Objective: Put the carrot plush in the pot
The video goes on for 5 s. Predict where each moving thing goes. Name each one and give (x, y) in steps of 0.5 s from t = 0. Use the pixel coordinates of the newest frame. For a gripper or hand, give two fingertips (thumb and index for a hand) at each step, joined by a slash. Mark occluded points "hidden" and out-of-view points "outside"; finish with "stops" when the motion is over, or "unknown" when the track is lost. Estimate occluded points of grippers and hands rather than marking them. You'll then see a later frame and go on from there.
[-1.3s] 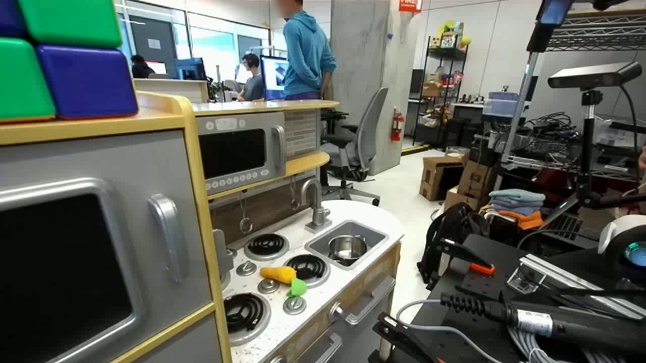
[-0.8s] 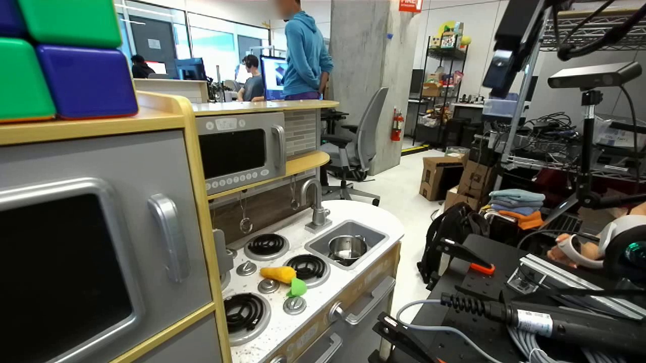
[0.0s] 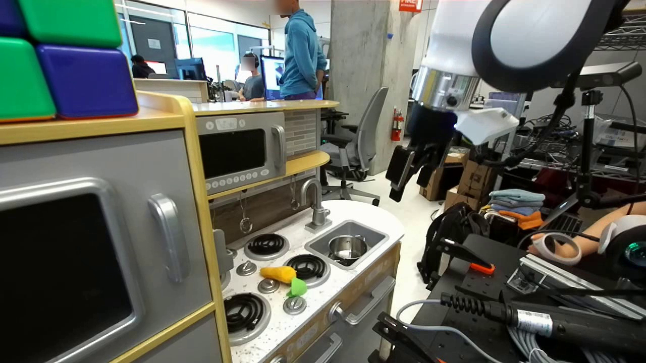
orange carrot plush with green leaves: (284, 279) (284, 279) (284, 279) (284, 279) (281, 279) (281, 279) (284, 277) (290, 273) (301, 266) (329, 251) (357, 235)
operator's hand holding a controller: (544, 238)/(529, 249) (610, 182)/(594, 197) (578, 212)/(563, 226) (538, 235)/(522, 246) (514, 231)/(498, 241) (518, 238)/(503, 242) (534, 225)/(520, 229) (551, 199)/(537, 207) (561, 181)/(548, 191) (551, 183)/(538, 194) (541, 185)/(528, 196)
gripper: (420, 186)/(396, 199) (412, 197)/(387, 209) (411, 210)/(383, 223) (376, 241)/(344, 252) (327, 259)/(295, 266) (298, 251)/(266, 255) (287, 266)/(256, 270) (275, 270)/(263, 271) (306, 248)/(303, 247) (363, 223)/(361, 223) (379, 221)/(377, 221)

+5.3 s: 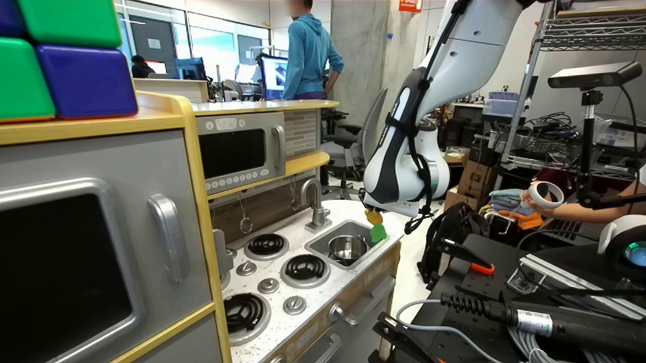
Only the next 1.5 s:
orange carrot plush with green leaves: (376, 225) (362, 230) (346, 249) (346, 252)
operator's hand holding a controller: (534, 187)/(522, 198) (527, 193)/(514, 204) (532, 188)/(519, 200) (588, 147)/(572, 157)
gripper: (372, 215)/(370, 215) (358, 218)/(356, 217) (355, 222)/(345, 219) (350, 220)/(325, 211)

